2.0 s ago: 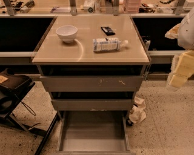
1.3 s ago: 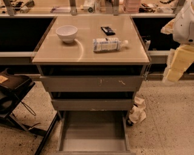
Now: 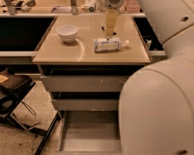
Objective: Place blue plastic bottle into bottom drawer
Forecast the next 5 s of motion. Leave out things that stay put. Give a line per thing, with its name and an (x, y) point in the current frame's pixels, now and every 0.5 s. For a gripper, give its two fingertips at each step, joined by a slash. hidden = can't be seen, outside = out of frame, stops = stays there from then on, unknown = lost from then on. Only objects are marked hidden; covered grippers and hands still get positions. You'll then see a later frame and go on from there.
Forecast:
plastic bottle with blue and white label: (109, 45) (109, 45) (109, 45) (109, 45) (109, 45) (109, 45) (109, 45) (106, 45) (105, 45) (104, 44) (103, 42)
robot gripper with yellow fingers: (109, 38)/(109, 20) (107, 35)/(107, 18) (115, 38)/(115, 22) (122, 42)/(122, 26) (118, 47)/(118, 31) (115, 50)/(115, 35) (113, 50)/(114, 37) (112, 51)/(112, 38) (110, 51)/(111, 39) (110, 50)/(113, 40) (112, 47)/(114, 41)

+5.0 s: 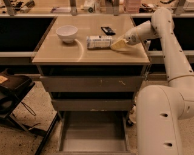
plastic bottle with blue and white label: (103, 42) (100, 40) (99, 36) (112, 17) (113, 15) (112, 17) (113, 15) (118, 32) (123, 50) (127, 68) (129, 87)
robot gripper with yellow fingers: (112, 47)/(114, 41) (111, 46)/(113, 41) (112, 45)/(114, 40) (125, 31)/(127, 26) (127, 31)/(129, 25) (128, 33)/(129, 27) (134, 35)/(135, 27) (137, 51)/(138, 43) (140, 66)/(141, 59) (143, 82)/(144, 75) (144, 99)/(145, 93)

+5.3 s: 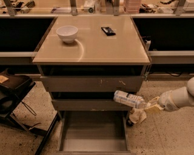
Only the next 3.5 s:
plastic bottle with blue and white label: (131, 100) (121, 106) (114, 114) (111, 119) (109, 124) (103, 133) (99, 137) (100, 137)
robot gripper with yellow fingers: (145, 110)/(146, 104) (133, 115)/(134, 111) (126, 122)/(127, 118) (122, 126)/(123, 122) (119, 131)/(120, 127) (113, 138)/(114, 135) (110, 141)/(110, 137) (110, 141)/(110, 137)

